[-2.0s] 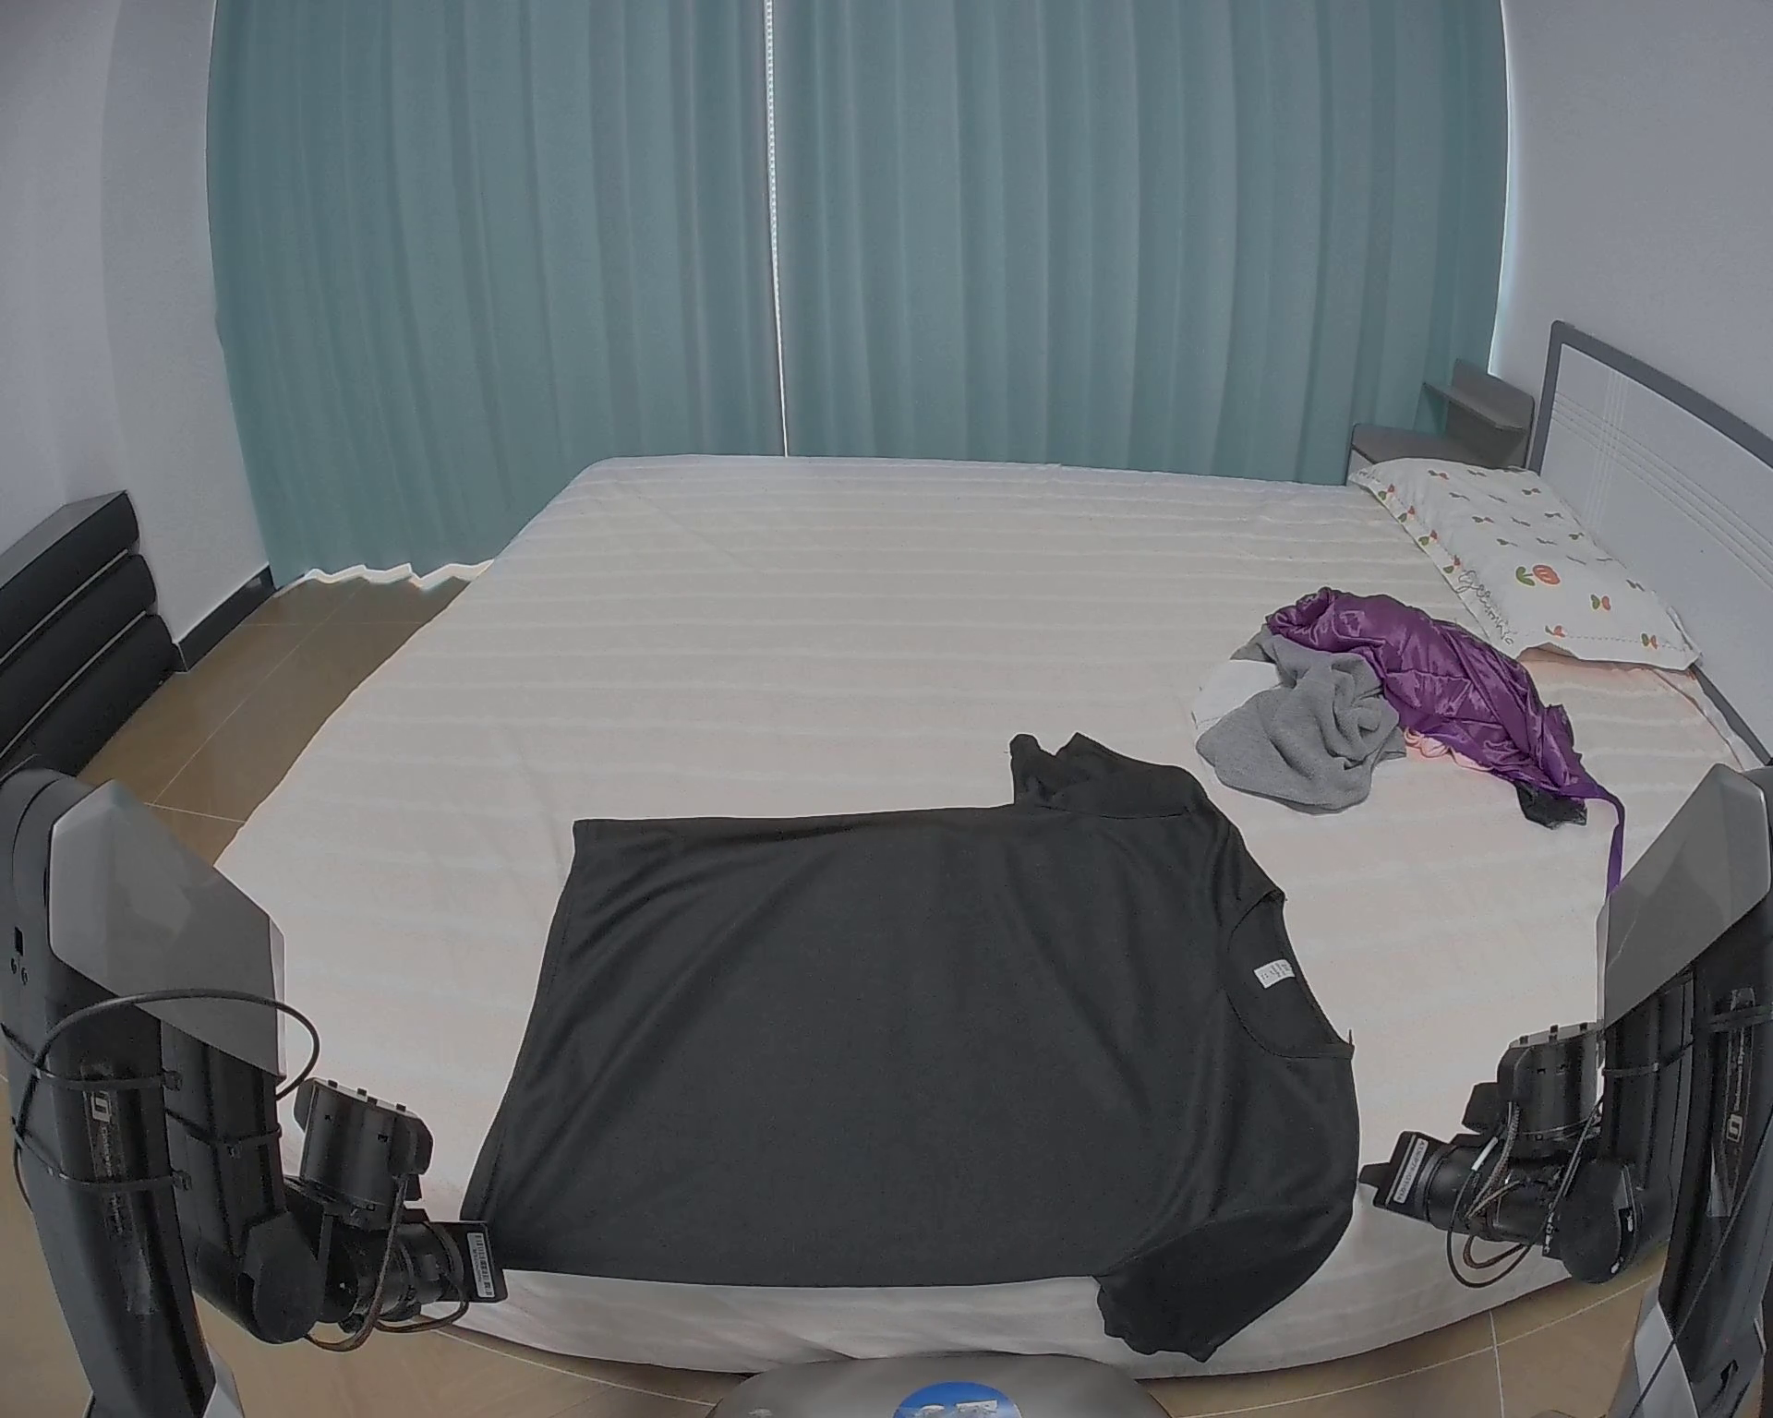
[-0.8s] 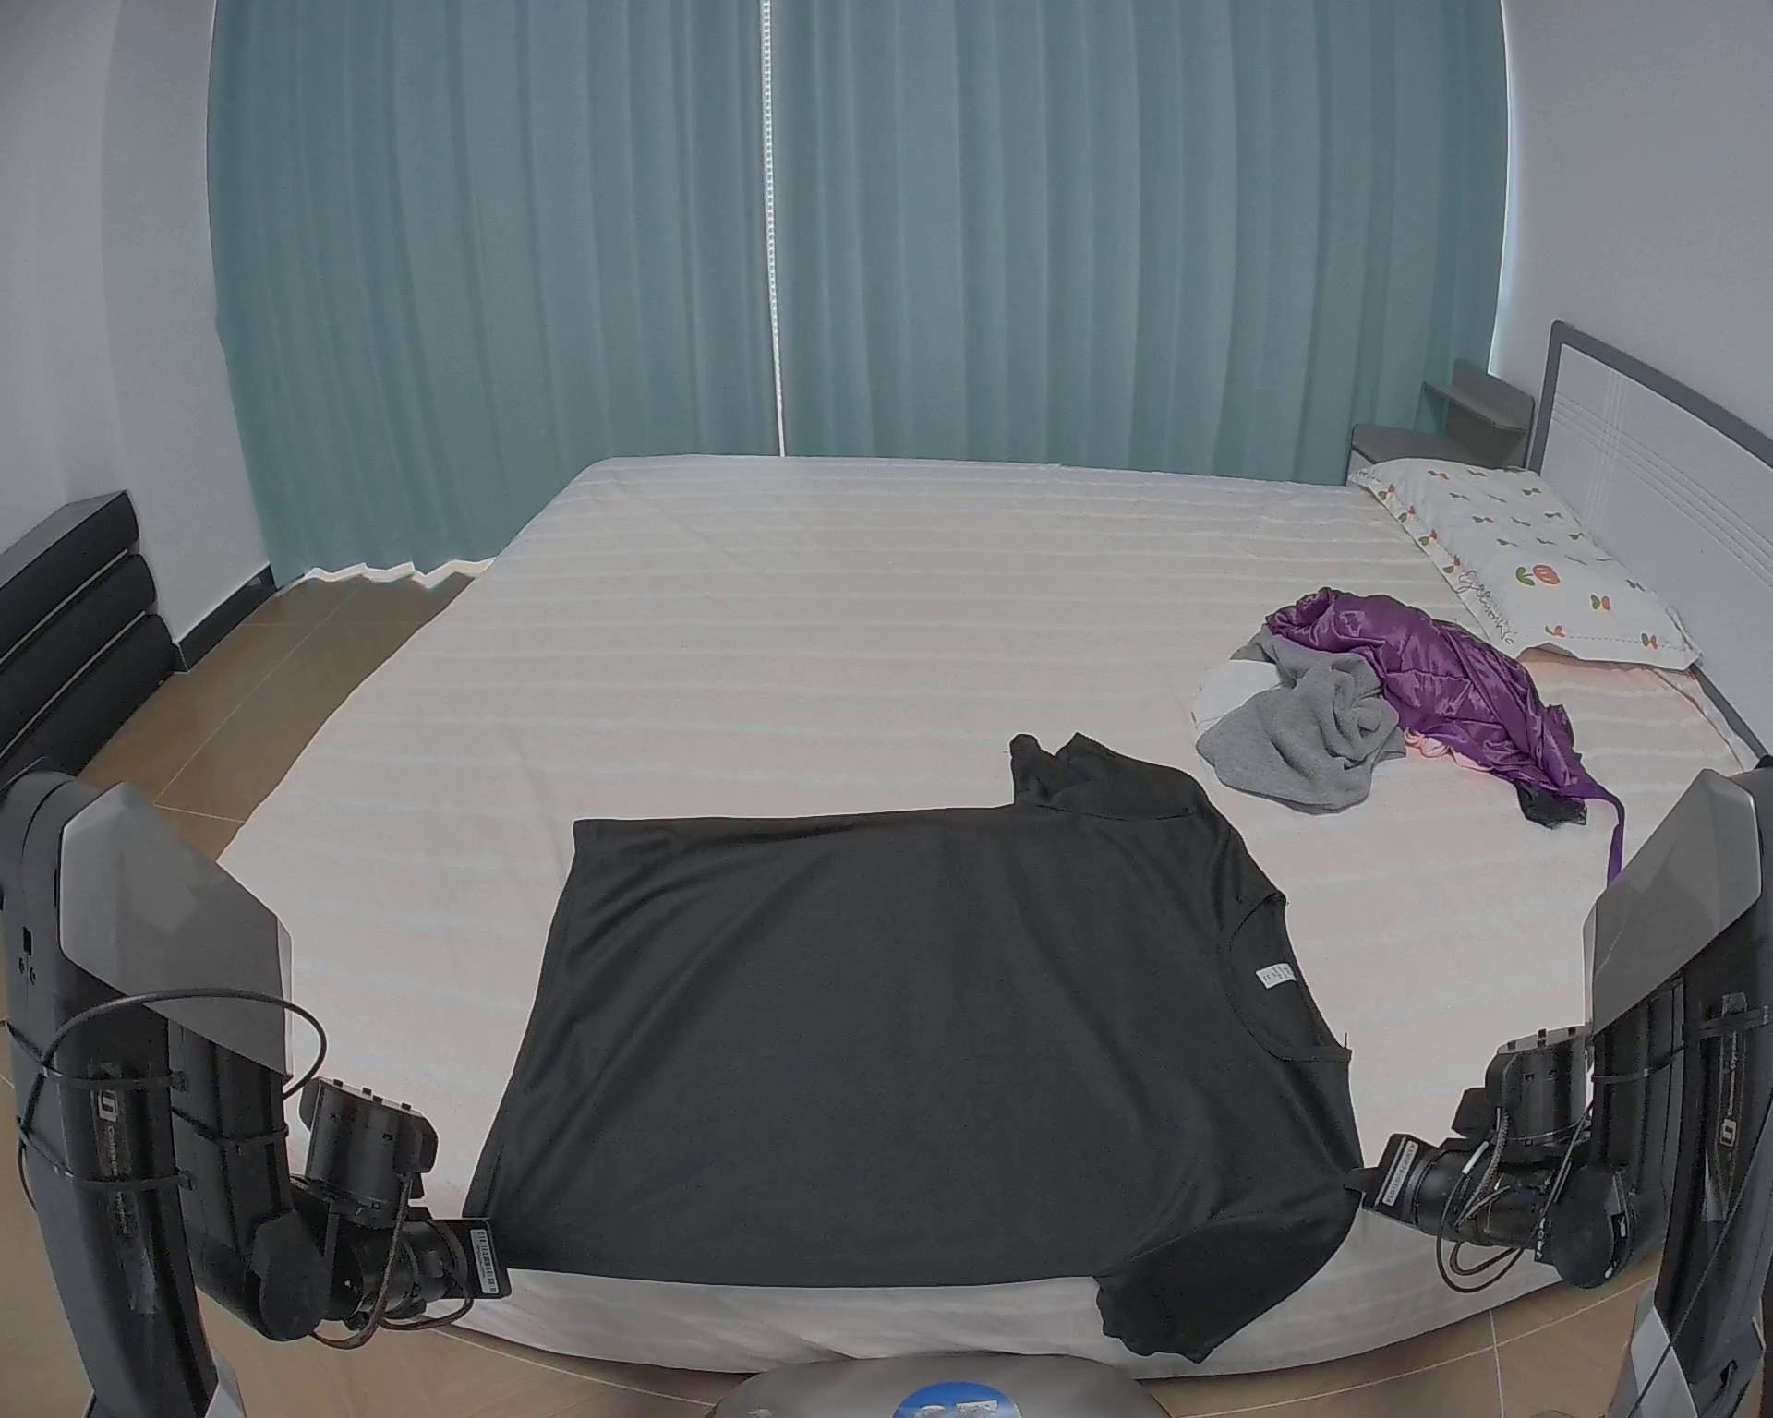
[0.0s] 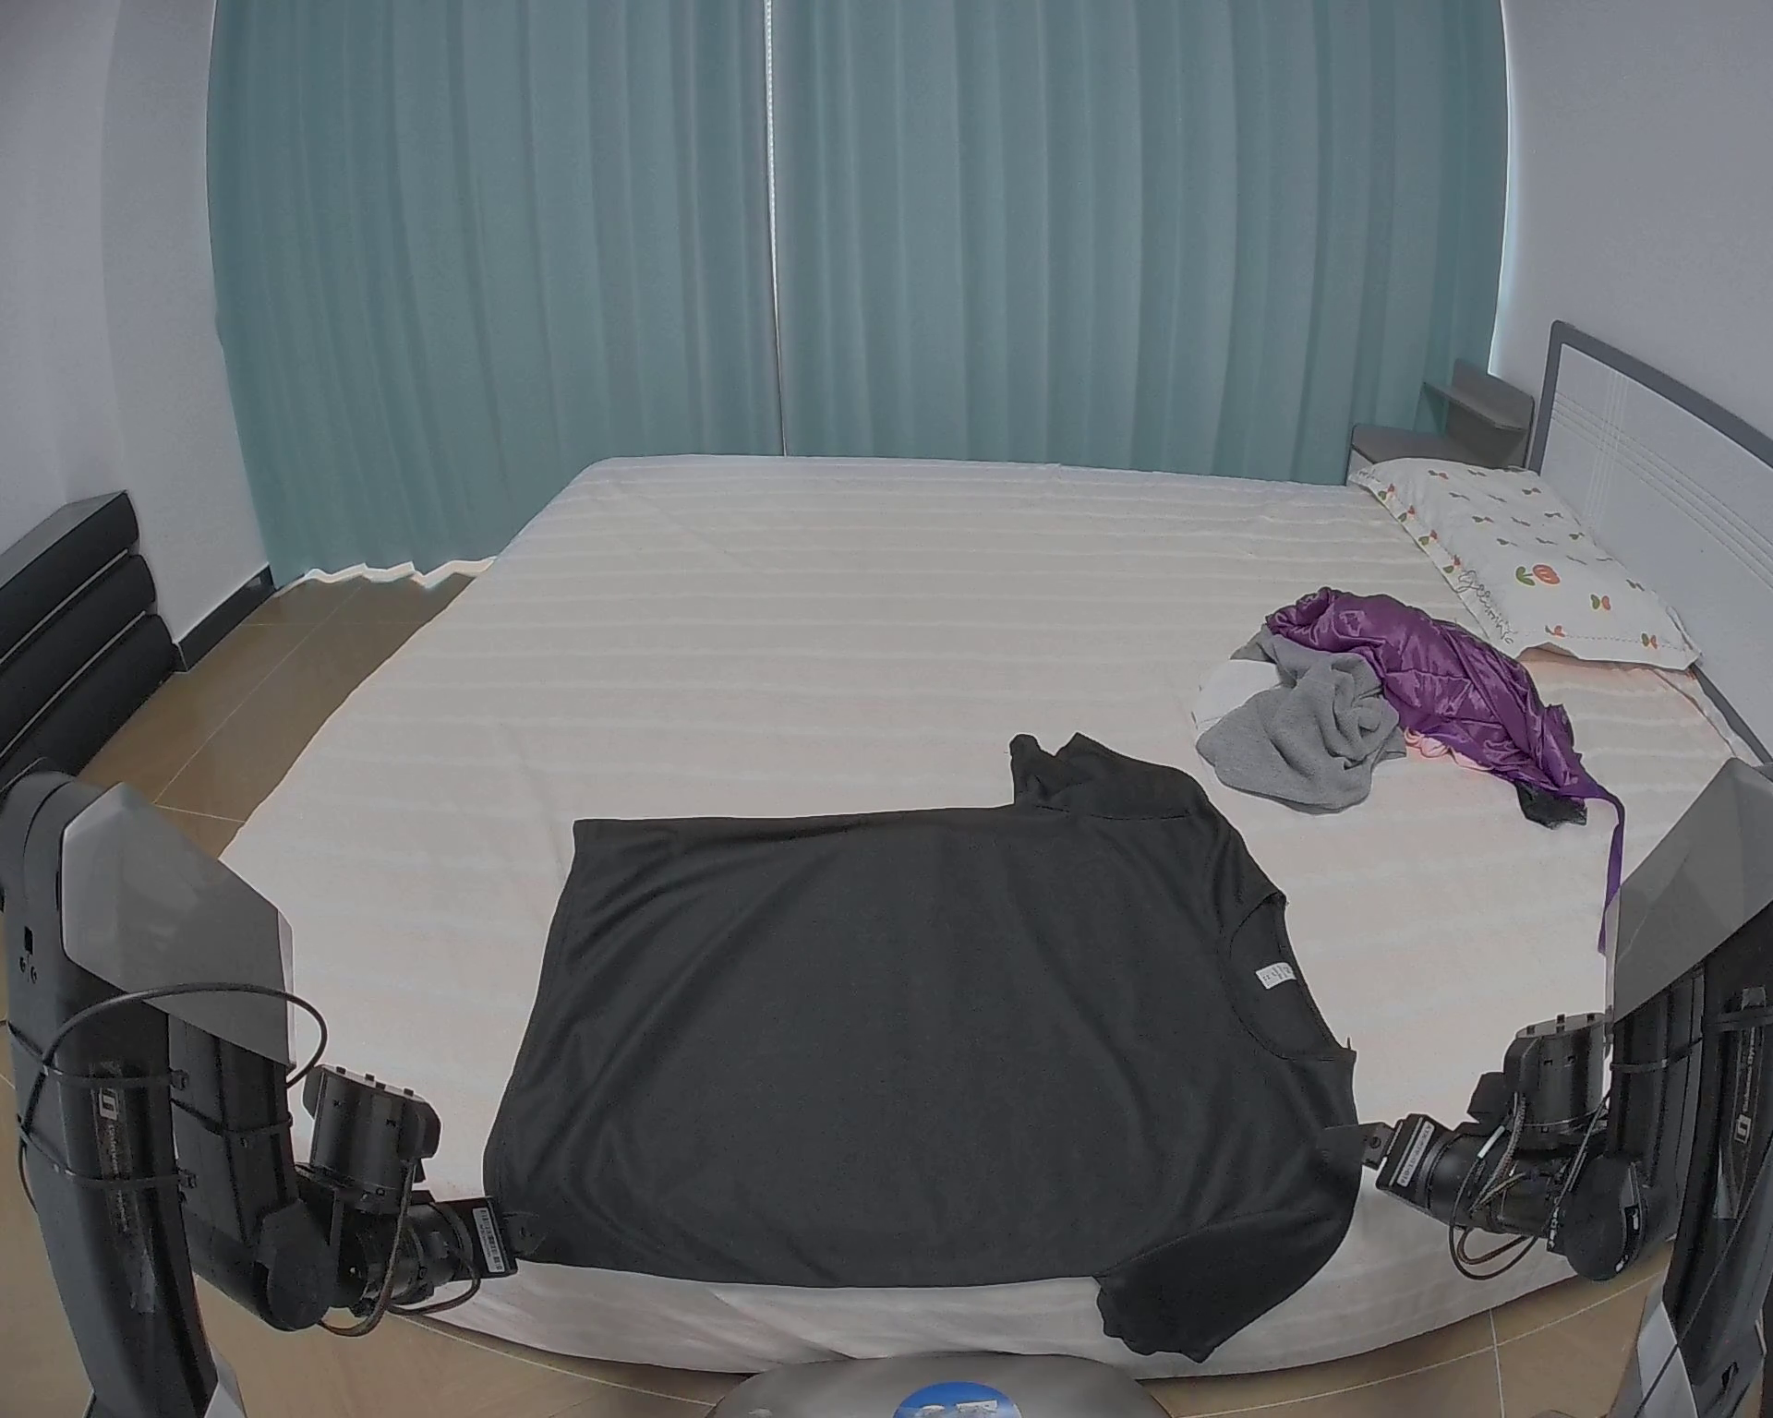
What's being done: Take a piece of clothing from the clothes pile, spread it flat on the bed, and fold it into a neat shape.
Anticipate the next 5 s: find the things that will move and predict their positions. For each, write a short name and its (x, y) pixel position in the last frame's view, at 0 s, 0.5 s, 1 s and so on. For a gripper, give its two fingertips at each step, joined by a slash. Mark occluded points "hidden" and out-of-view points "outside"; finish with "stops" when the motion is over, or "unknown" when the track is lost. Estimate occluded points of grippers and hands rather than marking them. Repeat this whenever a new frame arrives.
black T-shirt: (953, 1047) (953, 1047) (971, 1058) (993, 1072) (1000, 1086) stops
robot's left gripper: (427, 1233)/(535, 1223) (431, 1167)/(534, 1128) (429, 1153)/(528, 1107) (444, 1141)/(541, 1090) (473, 1032)/(565, 974) (550, 889)/(632, 827) (583, 850)/(655, 789) (602, 879)/(667, 826) (609, 828)/(613, 825) (587, 798)/(591, 794) (584, 804)/(587, 801)
robot's right gripper: (1325, 1142)/(1402, 1185) (1345, 1073)/(1399, 1143) (1346, 1069)/(1400, 1139) (1340, 1072)/(1395, 1141) (1336, 1081)/(1391, 1151) (1337, 1080)/(1389, 1155) (1325, 1100)/(1376, 1174) (1316, 1114)/(1369, 1187) (1316, 1115)/(1369, 1187) (1316, 1115)/(1369, 1187) (1322, 1089)/(1373, 1163)

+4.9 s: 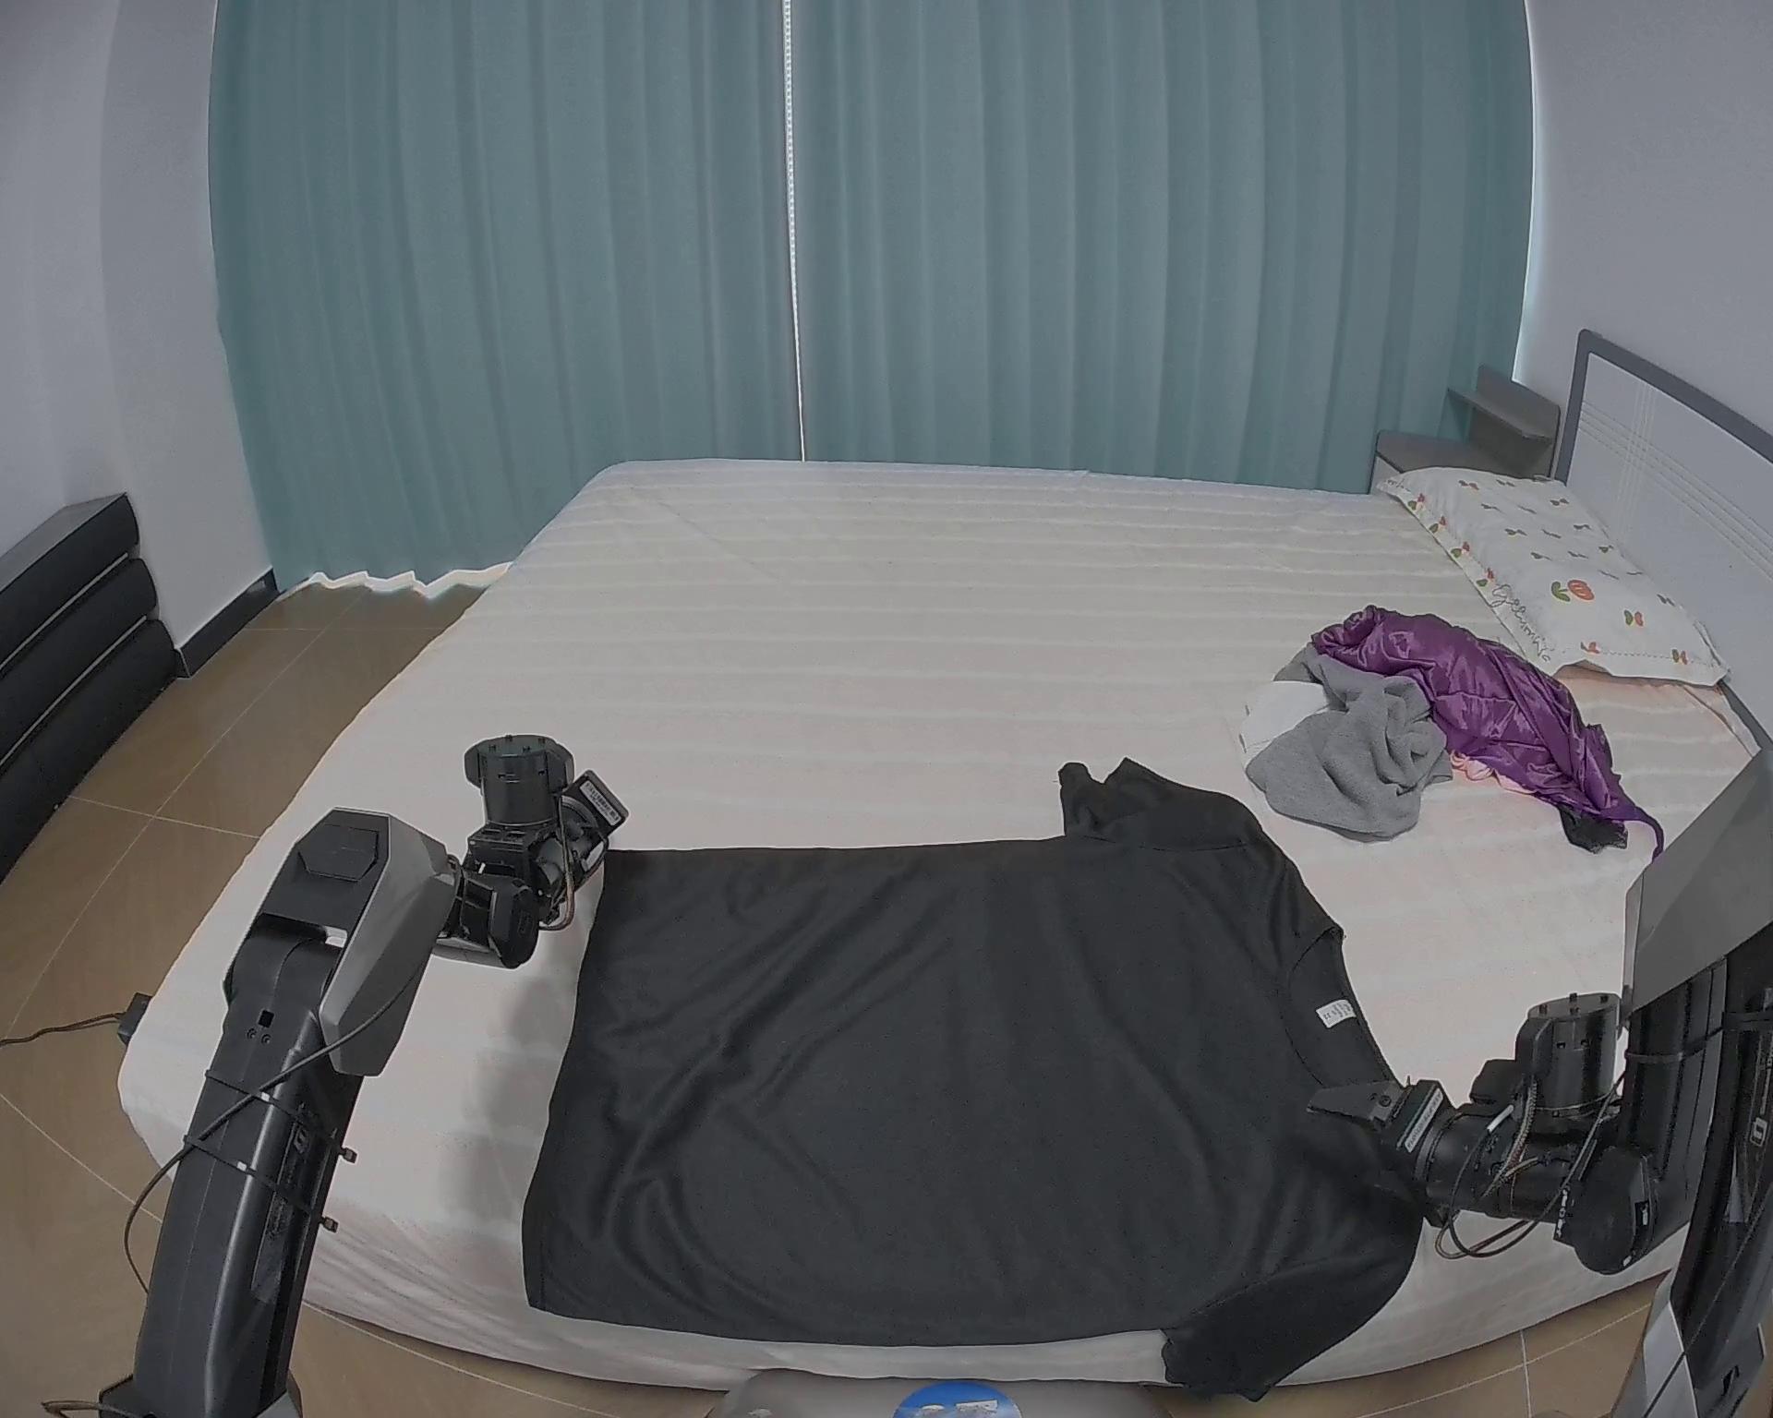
robot's left gripper: (583, 802)/(587, 798) (562, 836)/(609, 781) (559, 842)/(616, 765) (560, 861)/(618, 784) (564, 868)/(623, 792) (575, 861)/(637, 789) (594, 872)/(664, 811) (628, 840)/(633, 835) (590, 788)/(594, 785) (587, 790)/(591, 786) (594, 804)/(598, 800)
robot's right gripper: (1317, 1105)/(1371, 1178) (1339, 998)/(1389, 1074) (1314, 882)/(1366, 960) (1262, 813)/(1327, 879) (1255, 829)/(1322, 885) (1281, 848)/(1290, 856) (1303, 845)/(1307, 848) (1299, 836)/(1303, 839) (1310, 790)/(1314, 793) (1300, 762)/(1304, 765) (1285, 799)/(1289, 801)

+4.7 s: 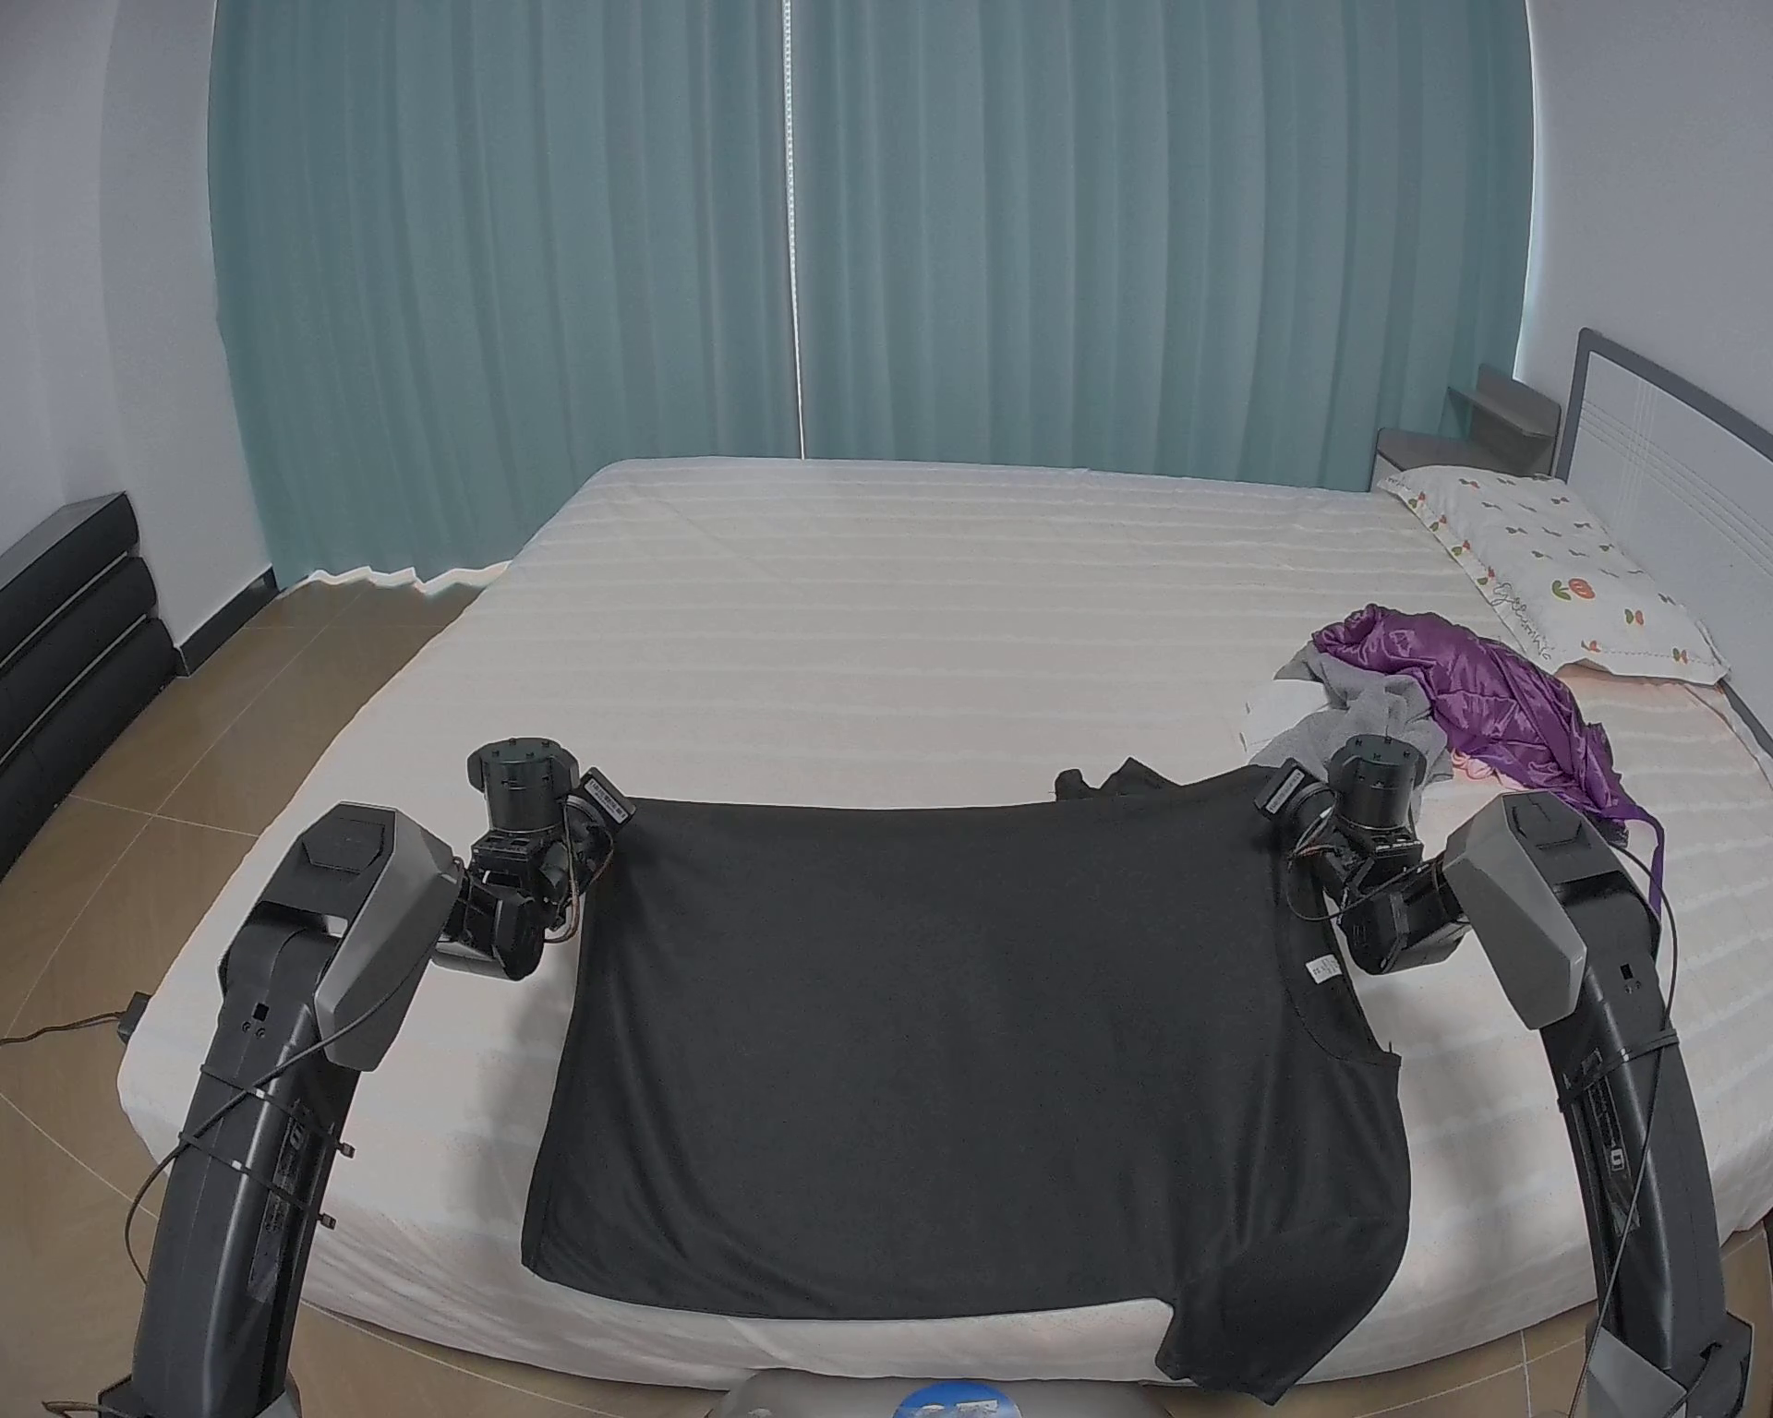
black T-shirt: (989, 1055) (989, 1060) (989, 1063) (988, 1060) (987, 1050) (983, 1021) (974, 992) (961, 994) stops
robot's left gripper: (591, 797)/(594, 793) (587, 817)/(608, 797) (556, 841)/(622, 774) (515, 889)/(585, 815) (470, 1065)/(548, 980) (484, 1119)/(559, 1028) (499, 1121)/(570, 1026) (505, 1135)/(581, 1047) (481, 1141)/(580, 1105) (494, 1159)/(601, 1144) (506, 1157)/(607, 1149)
robot's right gripper: (1290, 776)/(1293, 779) (1279, 804)/(1291, 814) (1275, 799)/(1341, 851) (1307, 869)/(1375, 930) (1323, 1035)/(1393, 1094) (1323, 1078)/(1389, 1143) stops

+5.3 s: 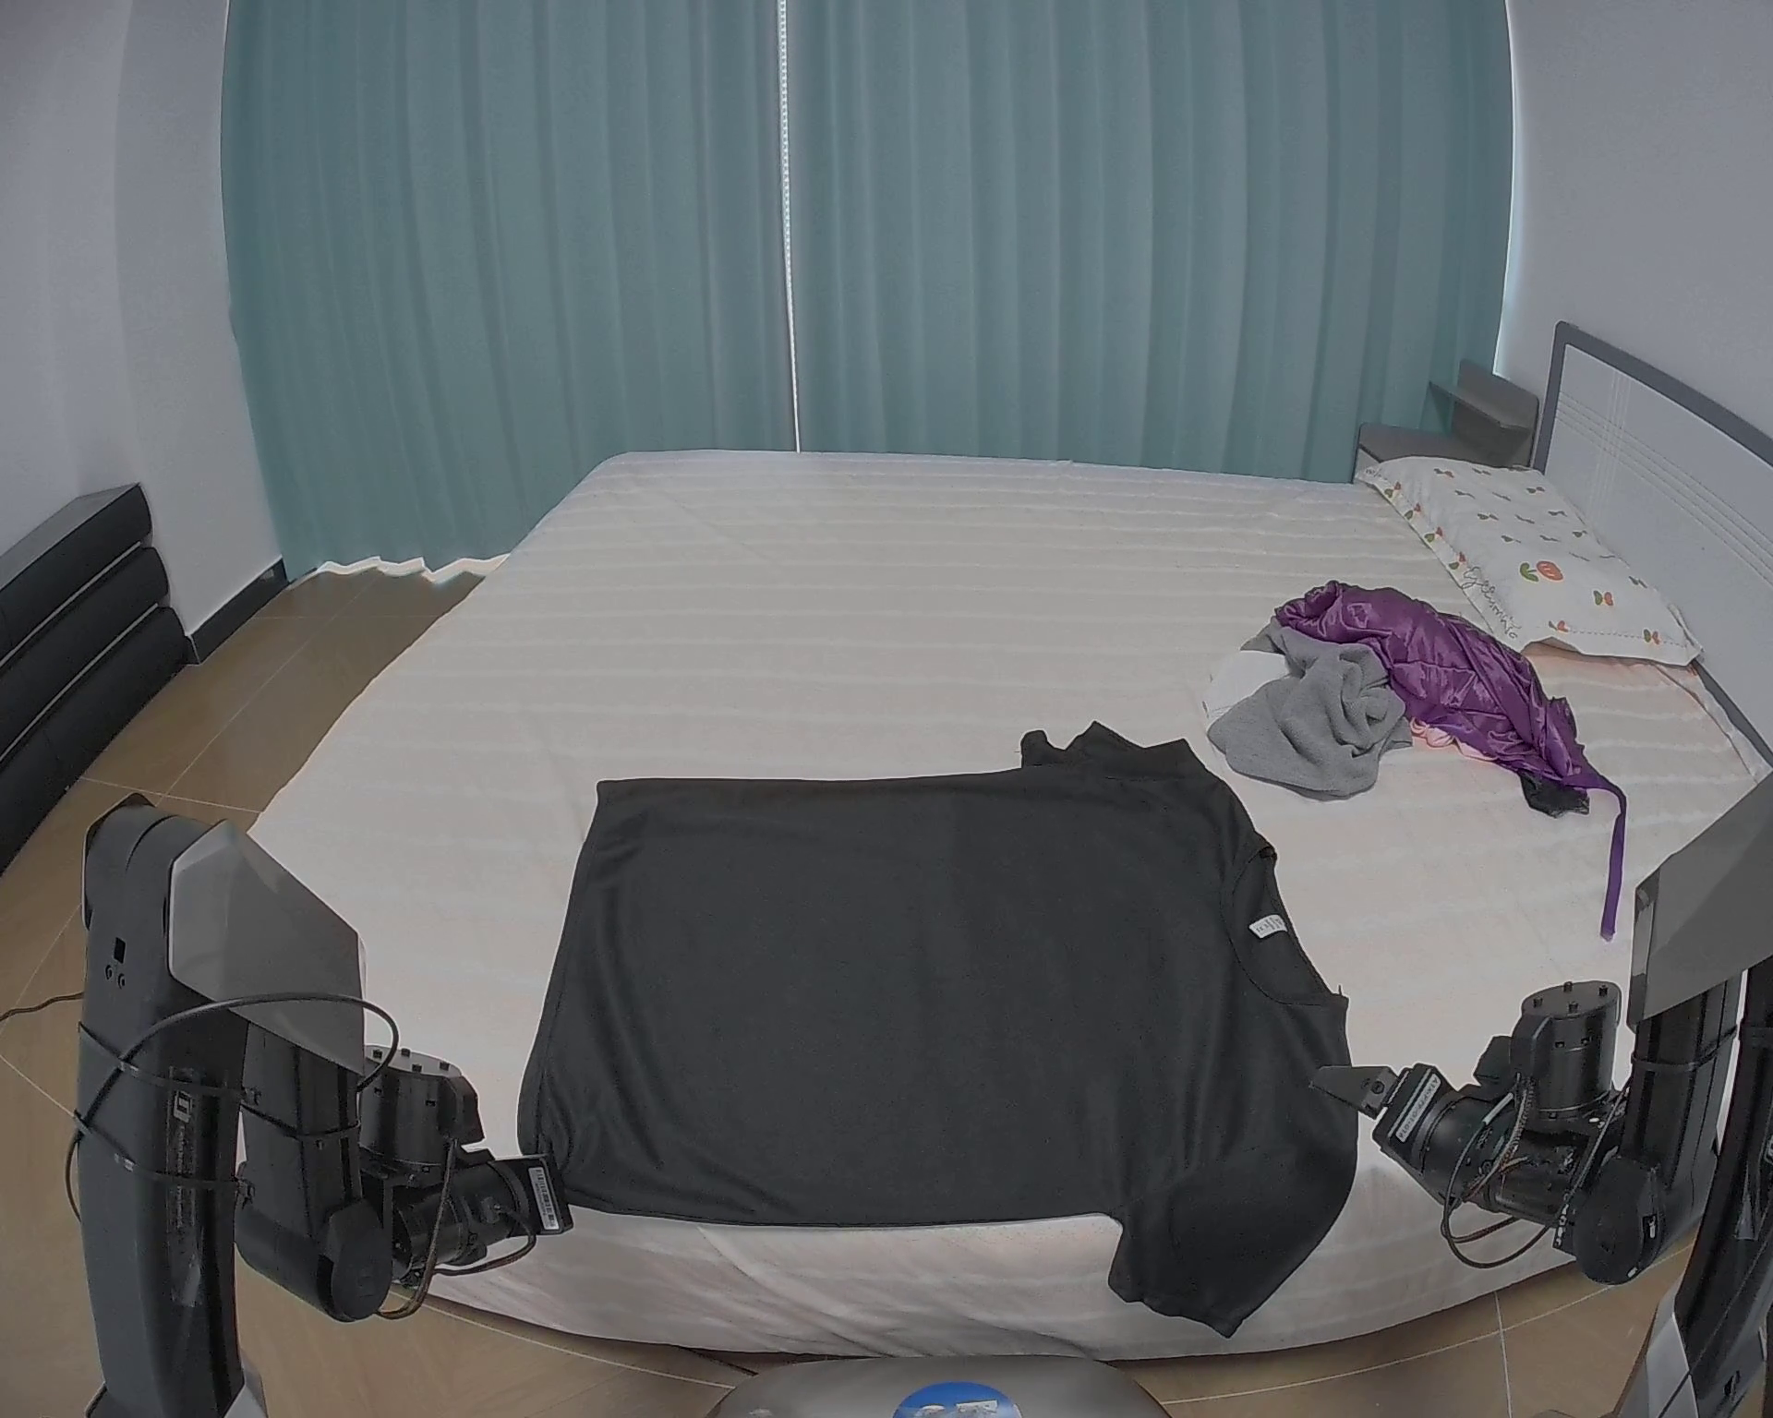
robot's left gripper: (543, 1172)/(551, 1171) (532, 1157)/(539, 1156) (523, 1135)/(529, 1133) stops
robot's right gripper: (1321, 1080)/(1388, 1144) (1309, 1086)/(1377, 1148) (1293, 1074)/(1367, 1127) (1311, 1076)/(1344, 1095) (1322, 1017)/(1326, 1019) (1302, 971)/(1318, 981) (1291, 1012)/(1364, 1053) (1276, 1109)/(1350, 1131) (1251, 1105)/(1323, 1130) (1244, 1096)/(1315, 1120) (1304, 1120)/(1308, 1122)

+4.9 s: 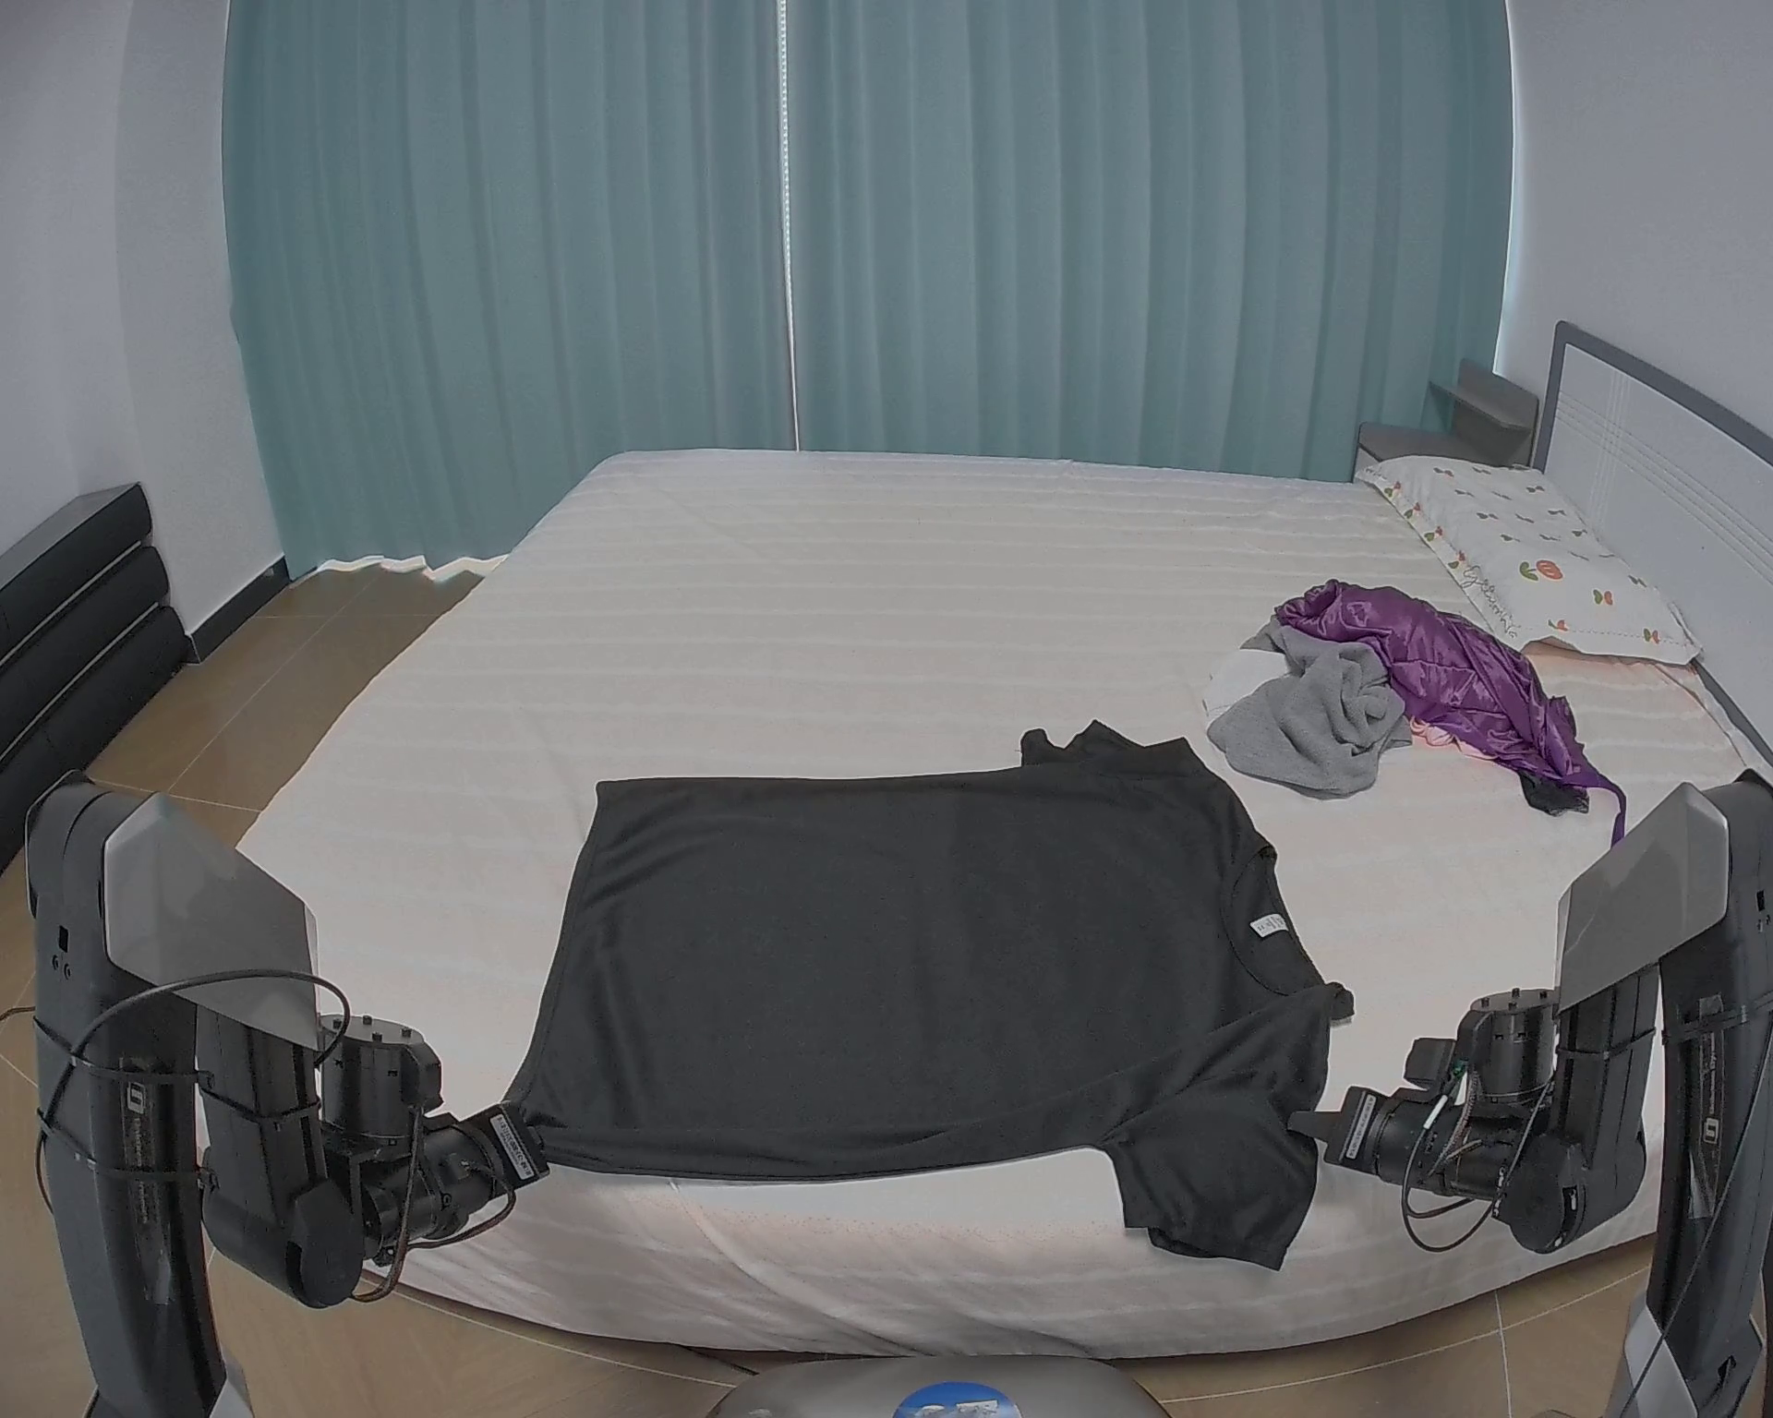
black T-shirt: (947, 972) (953, 975) (958, 978) (959, 987) (962, 1007) (967, 1028) (967, 1043) (967, 1057) (967, 1075) (969, 1070) (970, 1031)
robot's left gripper: (523, 1135)/(530, 1132) (521, 1136)/(527, 1133) (510, 1131)/(516, 1128) (503, 1148)/(509, 1146) (498, 1179)/(504, 1178) (501, 1211)/(508, 1210) (494, 1227)/(501, 1226) (485, 1244)/(492, 1244) (474, 1271)/(482, 1272) (467, 1249)/(475, 1250) (471, 1130)/(479, 1129)
robot's right gripper: (1296, 1120)/(1300, 1122) (1329, 1124)/(1333, 1126) (1366, 1135)/(1369, 1137) (1372, 1172)/(1376, 1174) (1395, 1193)/(1398, 1194) (1412, 1217)/(1415, 1218) (1421, 1223)/(1424, 1224) (1431, 1230)/(1435, 1230) (1446, 1243)/(1449, 1244) (1456, 1225)/(1460, 1225) (1460, 1120)/(1464, 1121)

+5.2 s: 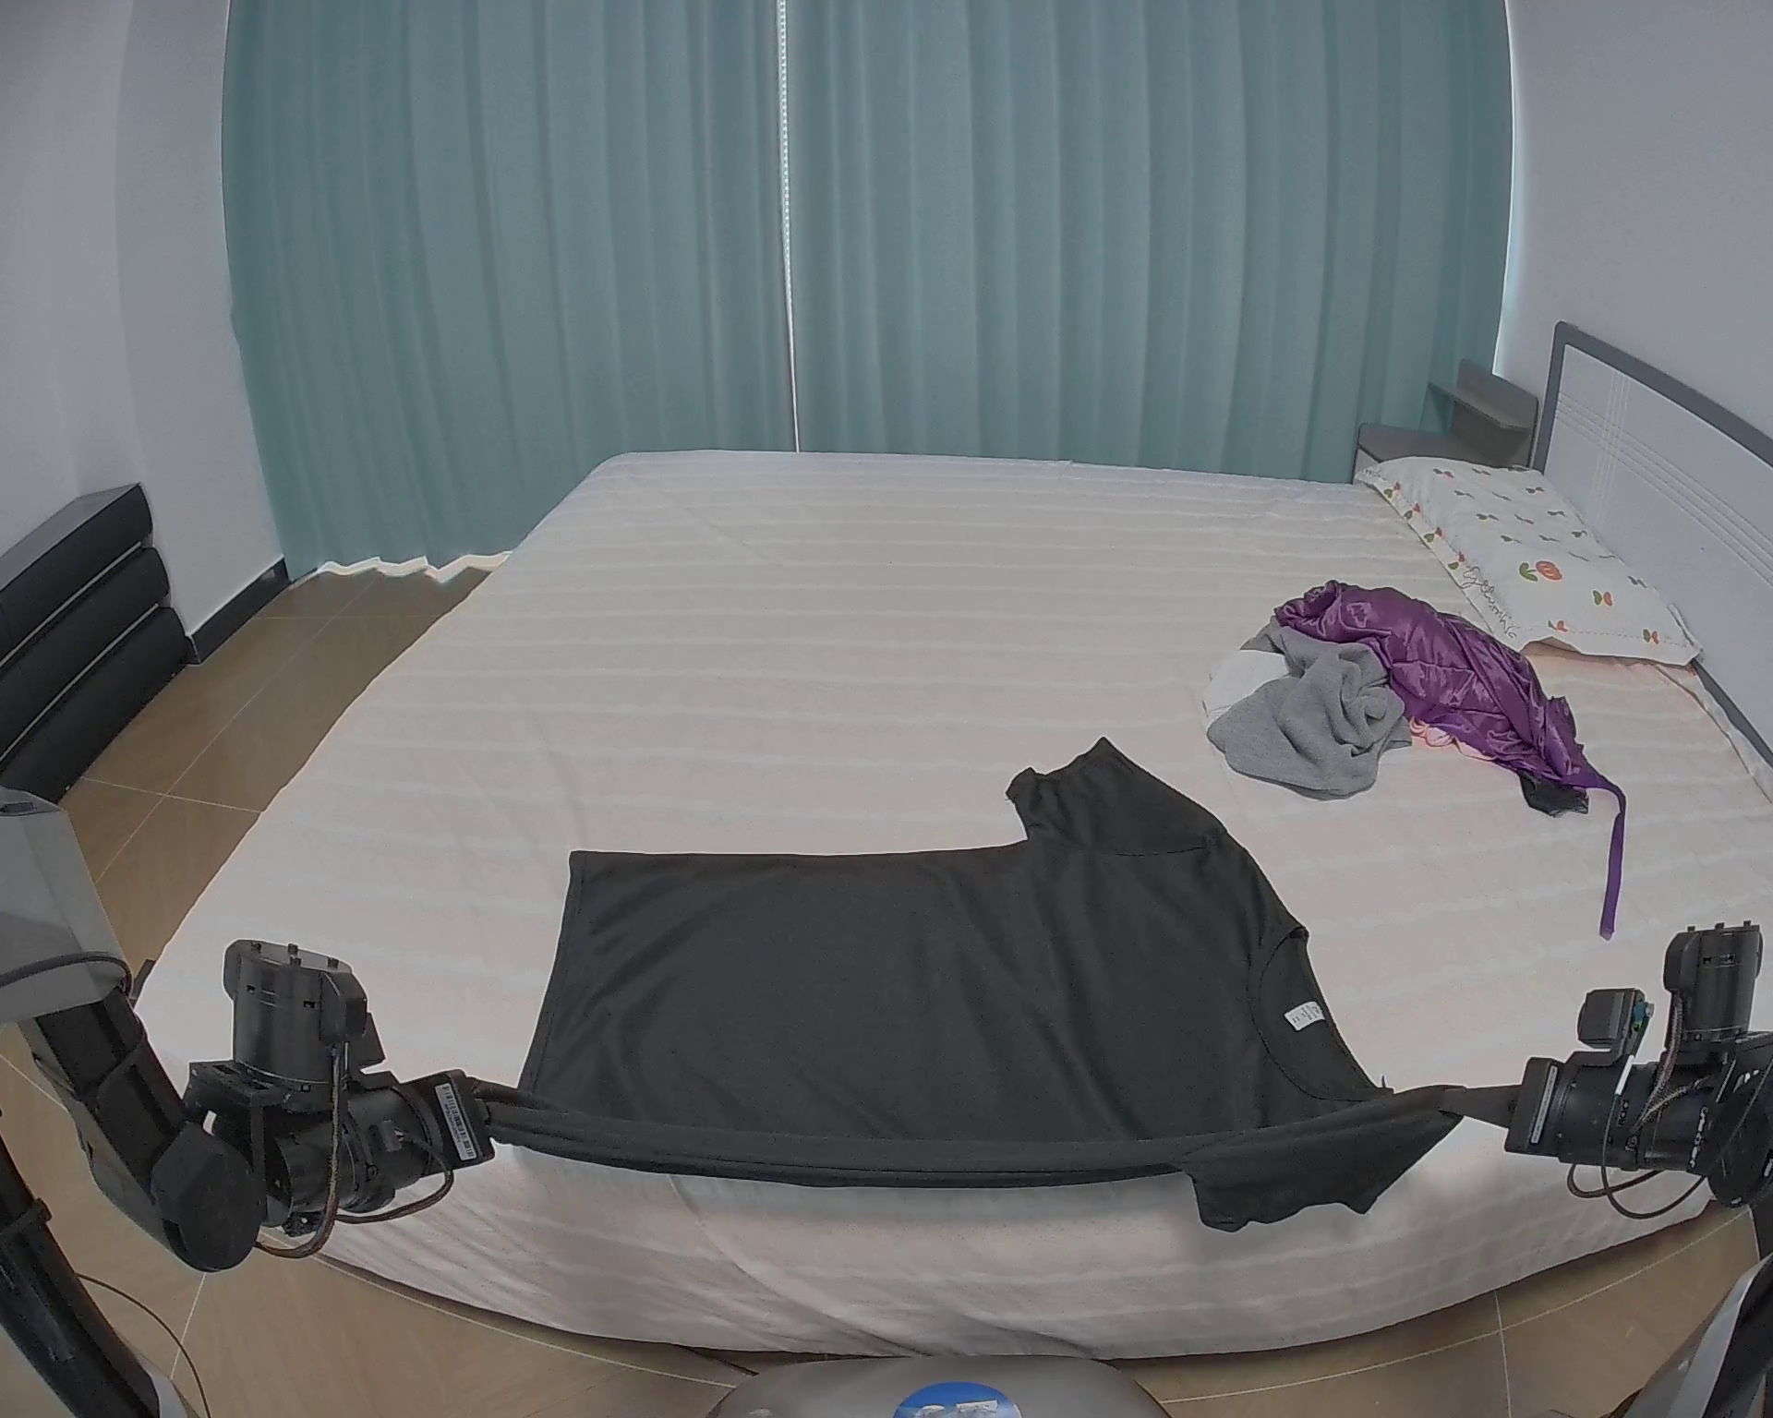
robot's left gripper: (469, 1108)/(476, 1106) (471, 1087)/(479, 1086) (489, 1056)/(496, 1054) (491, 1048)/(498, 1046) (499, 1045)/(506, 1042) (526, 1026)/(533, 1024) (552, 1020)/(559, 1017) (529, 1041)/(601, 1008) (465, 1015)/(558, 952) (476, 1022)/(547, 929) (489, 1046)/(563, 956)
robot's right gripper: (1448, 1101)/(1451, 1101) (1449, 1087)/(1453, 1088) (1440, 1042)/(1444, 1043) (1419, 1047)/(1423, 1048) (1410, 1036)/(1414, 1038) (1373, 1008)/(1377, 1009) (1339, 1002)/(1343, 1003) (1305, 1002)/(1346, 1018) (1306, 959)/(1365, 1027) (1318, 982)/(1365, 1062) (1314, 1000)/(1362, 1079)

